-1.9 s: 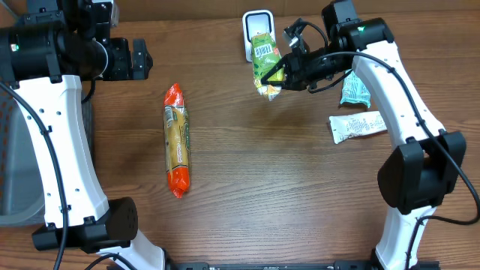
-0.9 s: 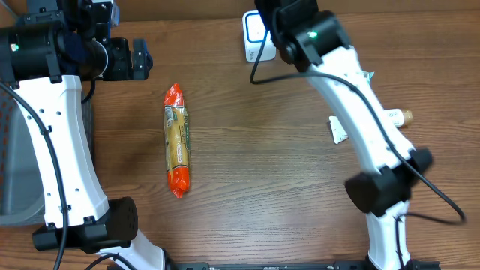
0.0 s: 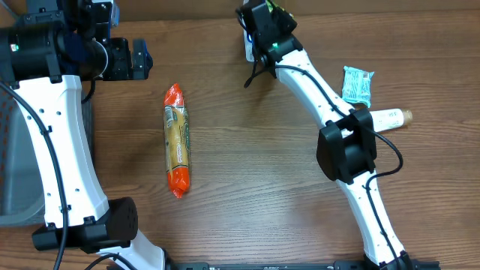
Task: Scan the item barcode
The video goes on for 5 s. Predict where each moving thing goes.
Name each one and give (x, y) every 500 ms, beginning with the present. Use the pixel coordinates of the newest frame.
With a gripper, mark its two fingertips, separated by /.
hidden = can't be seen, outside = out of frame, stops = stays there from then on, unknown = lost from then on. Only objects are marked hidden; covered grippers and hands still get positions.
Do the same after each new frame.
green snack pouch: (277, 11) (282, 12) (282, 12) hidden hidden (380, 86) (381, 93) stops
robot's right gripper: (281, 20)/(283, 17) (289, 20)/(292, 18) (289, 21)/(292, 19) (286, 37)/(288, 35) (317, 30)/(321, 29) (376, 81)/(379, 84) (368, 91)/(380, 108) (343, 56)/(364, 72) (207, 93)/(236, 90) (170, 135)/(200, 126) (177, 153)/(188, 149)

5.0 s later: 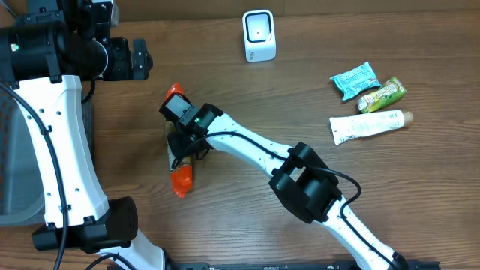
spaghetti pack with orange ends: (179, 140) (207, 130) (221, 113) (241, 90) (275, 52) (281, 43) (293, 26) (298, 19) (292, 27) (295, 33) (298, 41)
robot's right gripper: (177, 153)/(188, 149) (206, 139)/(210, 138) (231, 133)/(234, 133) (246, 96)/(248, 94) (277, 72)/(278, 70) (285, 55)/(289, 53) (303, 7)/(307, 5) (295, 32)/(298, 29) (293, 34)/(295, 31) (299, 39)/(302, 37) (290, 43)/(293, 41)

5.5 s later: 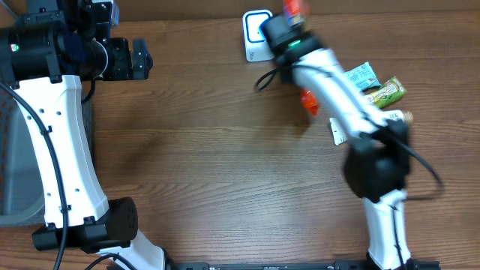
spaghetti pack with orange ends: (301, 51) (380, 87) (399, 130) (394, 143) stops
robot's right gripper: (308, 65)/(312, 64) (389, 89)/(392, 92) (390, 124)/(392, 128) (389, 92)/(415, 124) (394, 107)/(431, 134) (401, 107)/(445, 127) (376, 101)/(425, 95) (359, 135)/(401, 127) (352, 152)/(391, 145) (352, 154)/(390, 149) (352, 154)/(390, 149)

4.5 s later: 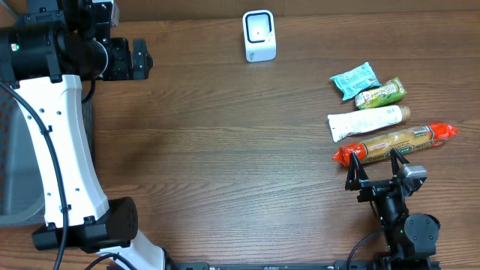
robot's left gripper: (103, 65)/(148, 62) (103, 65)/(148, 62) (103, 65)/(148, 62) (103, 65)/(148, 62) (130, 98)/(176, 102) (114, 162)/(163, 165) (101, 127)/(153, 129) (126, 152)/(170, 153) (135, 158)/(176, 159) stops

